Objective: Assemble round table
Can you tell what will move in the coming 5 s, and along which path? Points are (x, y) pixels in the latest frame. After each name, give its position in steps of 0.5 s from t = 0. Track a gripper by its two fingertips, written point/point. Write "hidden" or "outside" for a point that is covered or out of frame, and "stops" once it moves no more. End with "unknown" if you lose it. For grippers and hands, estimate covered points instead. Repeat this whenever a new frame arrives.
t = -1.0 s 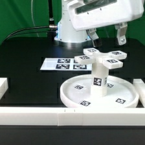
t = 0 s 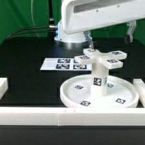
gripper: (97, 49)/(125, 43) (100, 49)/(118, 44) (101, 51)/(112, 45) (102, 52)/(107, 47) (104, 53)/(103, 48) (102, 53)/(103, 48) (97, 54)/(103, 48) (95, 59)/(105, 53) (95, 61)/(105, 54) (100, 57)/(107, 50) (100, 58)/(106, 51)

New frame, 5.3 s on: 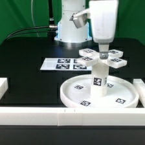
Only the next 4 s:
gripper: (105, 58)/(103, 51) (102, 61)/(100, 53) (104, 62)/(101, 55) (102, 61)/(101, 56) (99, 61)/(104, 56) (95, 61)/(106, 57) (92, 60)/(108, 57) (91, 58)/(109, 58) (89, 57)/(110, 57)

